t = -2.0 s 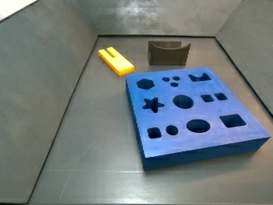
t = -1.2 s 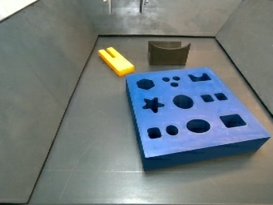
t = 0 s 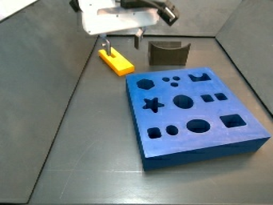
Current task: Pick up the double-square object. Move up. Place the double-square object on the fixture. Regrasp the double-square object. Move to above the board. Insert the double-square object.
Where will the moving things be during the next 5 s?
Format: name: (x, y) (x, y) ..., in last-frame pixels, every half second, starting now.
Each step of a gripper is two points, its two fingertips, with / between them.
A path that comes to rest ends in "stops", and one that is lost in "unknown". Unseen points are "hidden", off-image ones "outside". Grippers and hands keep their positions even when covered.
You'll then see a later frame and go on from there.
yellow double-square object: (116, 61) (116, 61) (116, 61) (116, 61) (117, 62) (116, 56) (115, 49) (115, 40) (114, 25) (117, 11) (127, 3)
gripper: (136, 50)/(112, 56) (135, 61)/(112, 67) (134, 65)/(112, 71) (129, 68)/(118, 71) (129, 69)/(118, 72) (128, 67)/(117, 70) (128, 57)/(117, 60) (129, 46)/(117, 49) (129, 31)/(116, 33) (129, 12)/(115, 15) (139, 6)/(126, 7)

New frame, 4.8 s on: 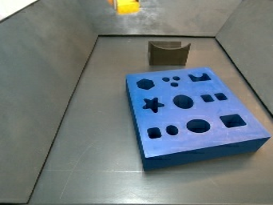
yellow double-square object: (122, 3) (134, 2) (145, 1) (152, 4) (157, 8) (162, 13) (166, 17) (169, 21) (169, 35) (167, 43) (167, 46)
gripper: (134, 8)/(121, 10) (145, 3)/(132, 4) (155, 1)/(141, 3) (162, 7)/(148, 8) (168, 9)/(154, 9) (173, 9)/(159, 9) (177, 8)/(163, 8) (182, 11)/(168, 10) (180, 28)/(167, 28) (179, 39)/(166, 38) (186, 39)/(158, 39)

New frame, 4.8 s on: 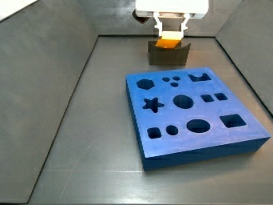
gripper: (178, 39)/(166, 39) (189, 29)/(160, 29) (194, 10)/(162, 10) outside outside outside outside outside outside outside outside

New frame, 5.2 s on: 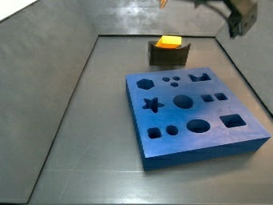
yellow double-square object: (167, 48) (167, 48) (167, 48) (170, 30) (171, 4) hidden hidden (150, 0) (136, 0) (134, 1) (151, 3)
gripper: (194, 7)/(163, 8) (190, 26)/(162, 26) (187, 41)/(160, 41) (179, 29)/(166, 30) (179, 0)/(166, 3) outside outside outside outside outside outside

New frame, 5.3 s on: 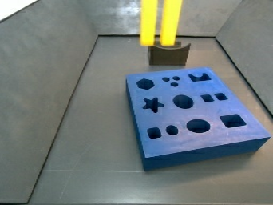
yellow double-square object: (162, 3) (177, 8) (191, 19) (202, 28) (212, 38) (222, 44) (231, 45) (238, 45) (237, 49) (232, 55) (226, 61)
gripper: outside outside outside outside (224, 13)/(203, 16) (231, 20)/(212, 24) (241, 22)/(223, 26) (247, 23)/(228, 26) (247, 29)/(228, 33) (246, 30)/(226, 33) (237, 41)/(219, 44)

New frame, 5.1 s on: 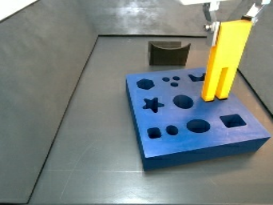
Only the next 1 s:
yellow double-square object: (225, 62) (223, 72) (218, 86)
gripper: (236, 43)/(218, 45) (232, 54)/(215, 57) (231, 68)/(214, 71)

